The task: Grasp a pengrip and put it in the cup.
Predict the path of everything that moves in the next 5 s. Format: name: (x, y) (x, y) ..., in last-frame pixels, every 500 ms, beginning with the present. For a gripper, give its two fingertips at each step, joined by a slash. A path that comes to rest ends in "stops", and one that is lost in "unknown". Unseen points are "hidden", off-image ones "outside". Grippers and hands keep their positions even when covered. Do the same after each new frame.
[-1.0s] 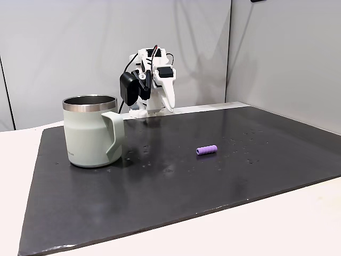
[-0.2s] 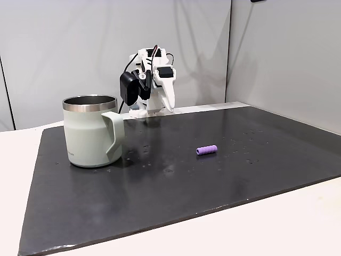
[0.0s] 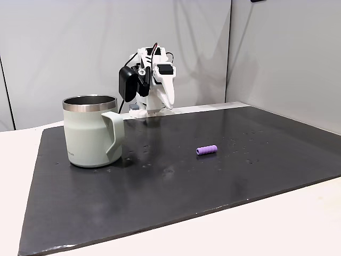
purple pen grip: (207, 150) (207, 150) (207, 150) (207, 150) (207, 150) (206, 149) (195, 130) (173, 87) hidden hidden hidden
white robot gripper: (172, 105)/(171, 109) (180, 99)/(179, 103) (190, 113)/(187, 115) (198, 135)/(193, 133) (206, 146)/(200, 141) (206, 152)/(202, 146) (194, 133)/(193, 128) (170, 89)/(170, 86) (144, 76)/(146, 75) (116, 83)/(121, 85) (88, 90)/(97, 94)

